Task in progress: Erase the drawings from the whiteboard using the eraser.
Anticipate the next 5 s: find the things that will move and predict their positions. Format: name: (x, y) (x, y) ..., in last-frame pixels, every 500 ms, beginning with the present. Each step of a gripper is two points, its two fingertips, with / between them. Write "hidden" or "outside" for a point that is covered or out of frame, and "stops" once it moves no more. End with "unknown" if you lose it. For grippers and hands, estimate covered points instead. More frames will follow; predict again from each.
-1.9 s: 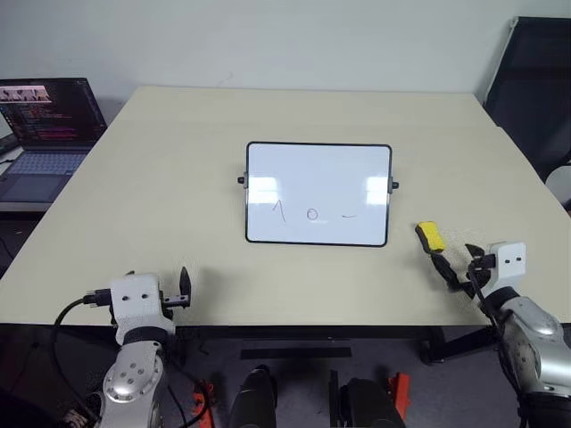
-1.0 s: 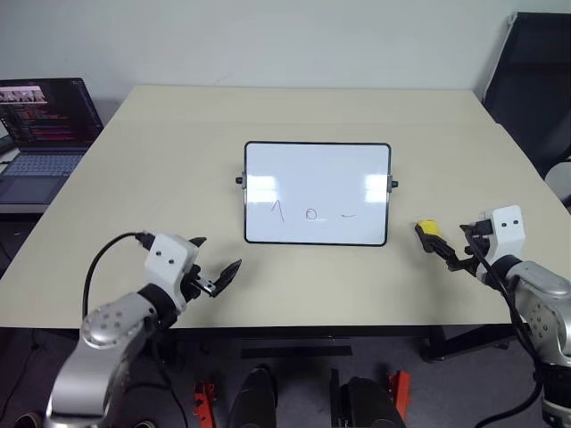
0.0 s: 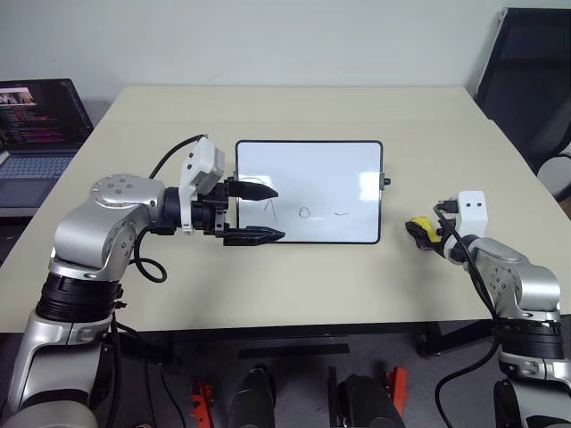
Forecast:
yellow and black eraser: (422, 232) (418, 231) (416, 233) (416, 232) (416, 232) (417, 232) (393, 217) (350, 204) (347, 212) (359, 210) (338, 209)
left gripper: (278, 194)/(285, 234) (264, 206)/(272, 243) (259, 210)/(270, 247) (262, 206)/(273, 244) (264, 205)/(274, 244) (264, 205)/(274, 243) (253, 235)/(269, 268) (250, 223)/(266, 258) (251, 219)/(266, 255) (247, 229)/(262, 262) (230, 235)/(249, 266)
right gripper: (405, 223)/(438, 220) (407, 226)/(426, 221) (406, 230)/(423, 221) (396, 227)/(423, 221) (399, 226)/(425, 221) (402, 225)/(425, 221) (377, 216)/(401, 210) (341, 210)/(357, 199) (340, 217)/(353, 206) (352, 217)/(365, 204) (331, 215)/(344, 203)

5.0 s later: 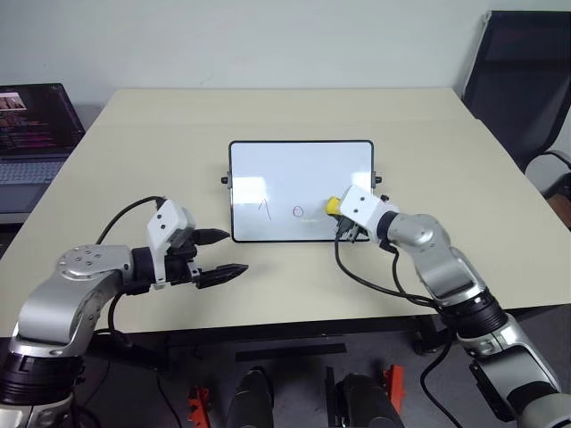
yellow and black eraser: (338, 209) (325, 238) (315, 229) (305, 219) (306, 220) (307, 225) (293, 225) (272, 208) (265, 193) (271, 213) (276, 217)
left gripper: (230, 235)/(249, 266) (215, 232)/(237, 261) (215, 229)/(237, 258) (214, 226)/(237, 255) (215, 227)/(238, 255) (201, 230)/(228, 254) (182, 229)/(213, 247) (186, 229)/(216, 248) (190, 233)/(219, 253) (194, 232)/(222, 253) (199, 231)/(227, 253)
right gripper: (331, 215)/(344, 203) (312, 243)/(328, 227) (306, 235)/(319, 220) (301, 226)/(309, 212) (300, 226)/(311, 213) (295, 230)/(311, 216) (277, 230)/(296, 215) (263, 214)/(277, 200) (261, 201)/(271, 187) (269, 221)/(273, 205) (275, 225)/(277, 209)

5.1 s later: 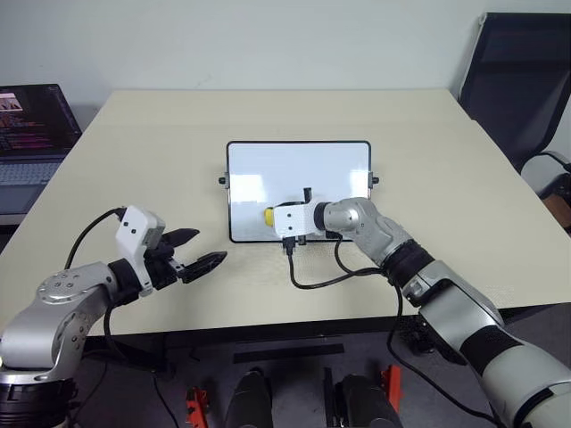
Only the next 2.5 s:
yellow and black eraser: (277, 217) (340, 181) (377, 208) (407, 228) (401, 225) (401, 225)
left gripper: (200, 231)/(227, 253) (259, 208)/(279, 240) (307, 208)/(318, 244) (345, 210)/(349, 251) (320, 213)/(331, 251) (221, 210)/(259, 225)
right gripper: (276, 225)/(277, 209) (327, 183)/(348, 175) (365, 206)/(386, 201) (395, 222)/(417, 219) (393, 212)/(426, 210) (394, 238)/(434, 229)

